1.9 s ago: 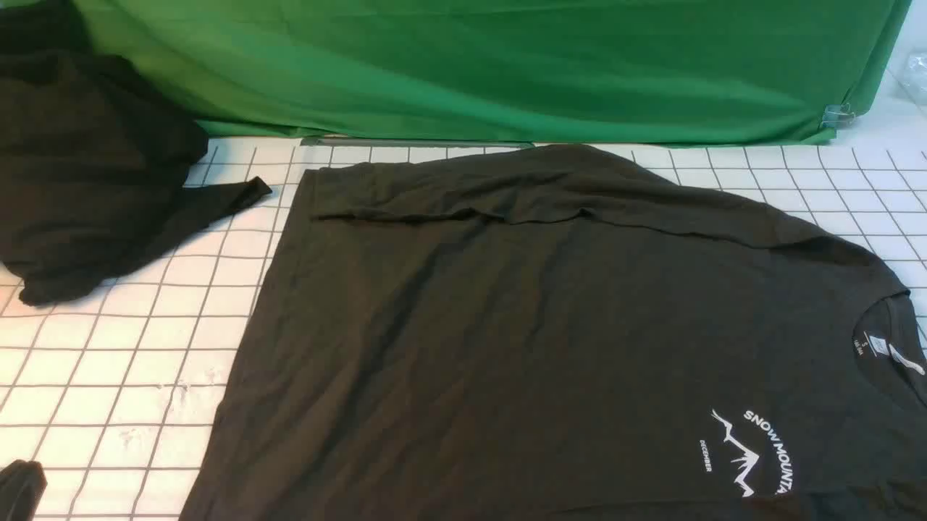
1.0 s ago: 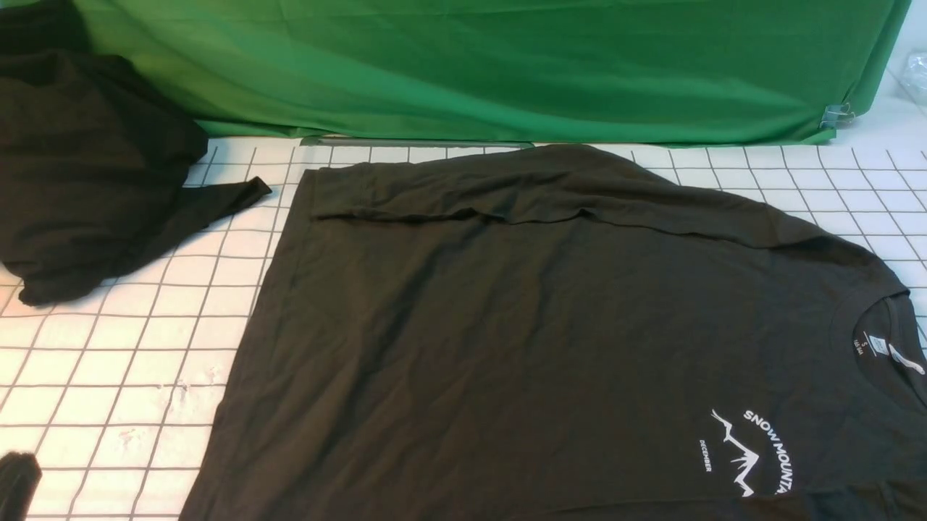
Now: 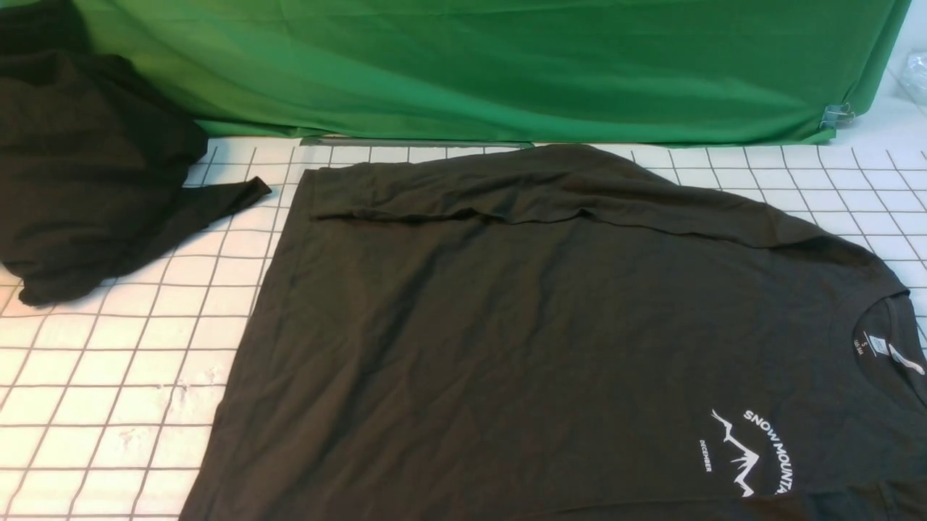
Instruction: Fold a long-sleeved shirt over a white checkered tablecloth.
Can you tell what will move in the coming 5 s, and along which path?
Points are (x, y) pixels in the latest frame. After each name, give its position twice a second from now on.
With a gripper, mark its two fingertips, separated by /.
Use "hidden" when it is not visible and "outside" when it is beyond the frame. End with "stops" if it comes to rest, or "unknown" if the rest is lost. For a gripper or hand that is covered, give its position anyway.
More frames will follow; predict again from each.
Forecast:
robot's left gripper: outside (95, 431)/(97, 431) outside outside outside outside (303, 222)/(308, 224) (305, 263)/(324, 273) (243, 145)/(309, 157) (315, 164)/(360, 166) (319, 202)/(359, 204)
robot's right gripper: outside outside (889, 413)/(889, 413) (868, 386)/(868, 386) (867, 385)/(868, 384) (859, 374)/(859, 374) (840, 374)/(841, 374) (834, 375)/(836, 374) (826, 379)/(829, 377) (830, 397)/(834, 396) (829, 399)/(835, 397)

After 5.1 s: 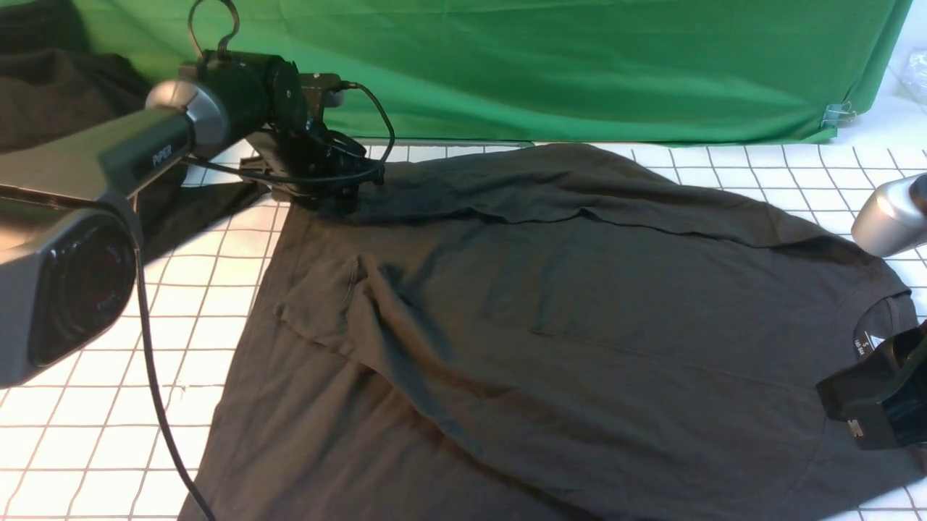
black long-sleeved shirt: (550, 355) (550, 355) (547, 356) (544, 361) (540, 367) (539, 368) (539, 368) (539, 368) (533, 372) (529, 379) (543, 311)
robot's left gripper: (325, 203)/(356, 203) (336, 164)/(339, 165) (329, 137)/(333, 138) (297, 371)/(301, 371) (213, 469)/(271, 476) outside outside outside outside outside (125, 349)/(130, 349)
robot's right gripper: (829, 399)/(835, 397) (829, 401)/(837, 399) (925, 339)/(926, 338) (875, 336)/(875, 336) (872, 341)/(872, 341) (870, 337)/(870, 337) (862, 375)/(862, 374) outside outside outside (744, 365)/(746, 361)

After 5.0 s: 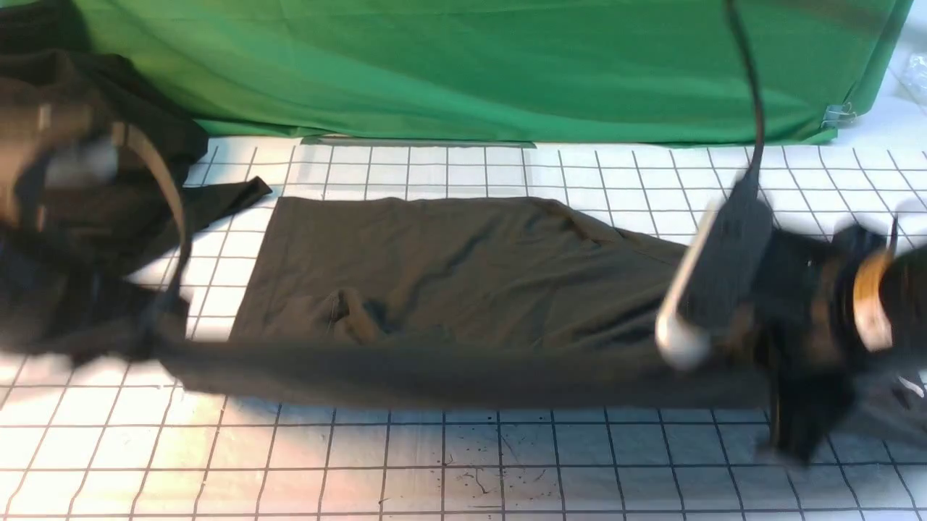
black long-sleeved shirt: (543, 311) (538, 280) (539, 272) (543, 279) (543, 279) (543, 279) (543, 279) (562, 275) (553, 279) (553, 279) (561, 280)
robot's left gripper: (125, 349)/(130, 349) (235, 133)/(239, 133) (265, 171)/(277, 171) (214, 114)/(261, 113) (388, 252)/(388, 252) (389, 299)/(389, 299) (389, 298)/(389, 298) (390, 296)/(390, 296) (388, 289)/(388, 289) (335, 253)/(336, 253) (298, 296)/(298, 296)
robot's right gripper: (744, 365)/(746, 361) (685, 184)/(687, 181) (627, 193)/(636, 183) (680, 165)/(699, 151) (881, 273)/(895, 272) (826, 303)/(855, 301) (833, 315)/(837, 314) (881, 243)/(884, 242) (889, 224)/outside outside (869, 290)/outside

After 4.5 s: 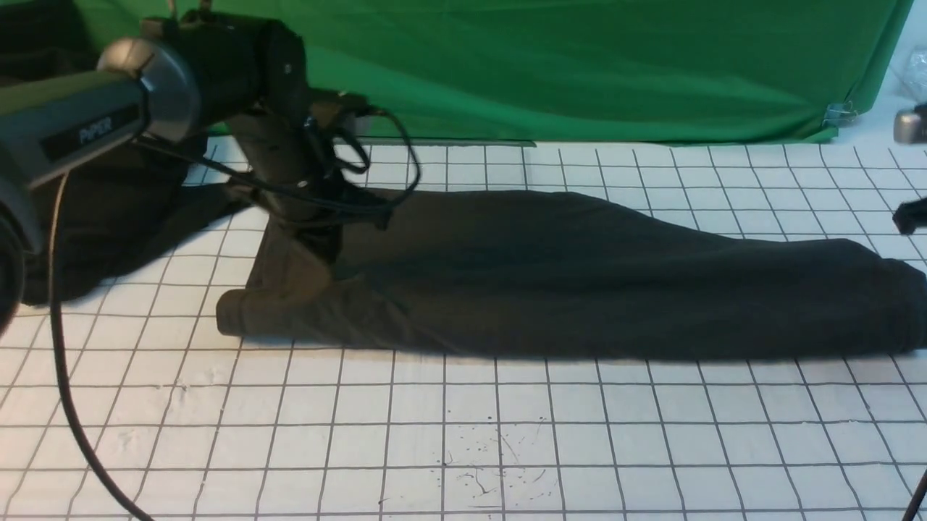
black long-sleeved shirt: (553, 279) (561, 280) (569, 281) (616, 282) (548, 272) (498, 282) (495, 284) stops
robot's left gripper: (335, 253)/(336, 253) (298, 296)/(298, 296) (259, 159)/(259, 159) (198, 158)/(198, 158) (210, 159)/(210, 159) (211, 157)/(211, 157) (211, 157)/(211, 157) (407, 192)/(407, 192) (422, 322)/(423, 322) (391, 322)/(392, 323) (345, 361)/(345, 361)
robot's right gripper: outside (869, 290)/outside (883, 327)/(895, 329) outside (609, 107)/(610, 107) (377, 218)/(379, 218) (317, 256)/(370, 244) (639, 186)/(639, 186) (592, 317)/(592, 317) (603, 317)/(603, 317) (651, 355)/(652, 355)

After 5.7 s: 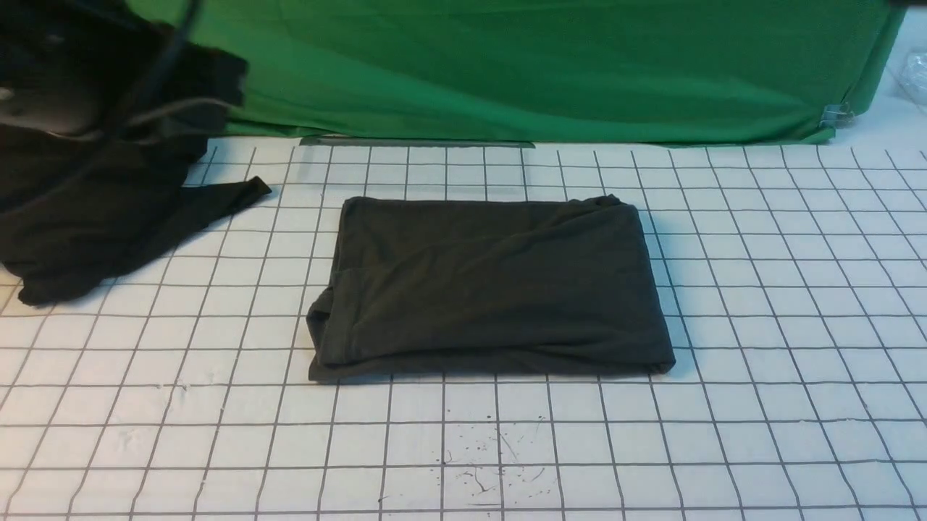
robot's left gripper: (209, 106)/(210, 106) outside outside outside outside (20, 476)/(22, 476) stops

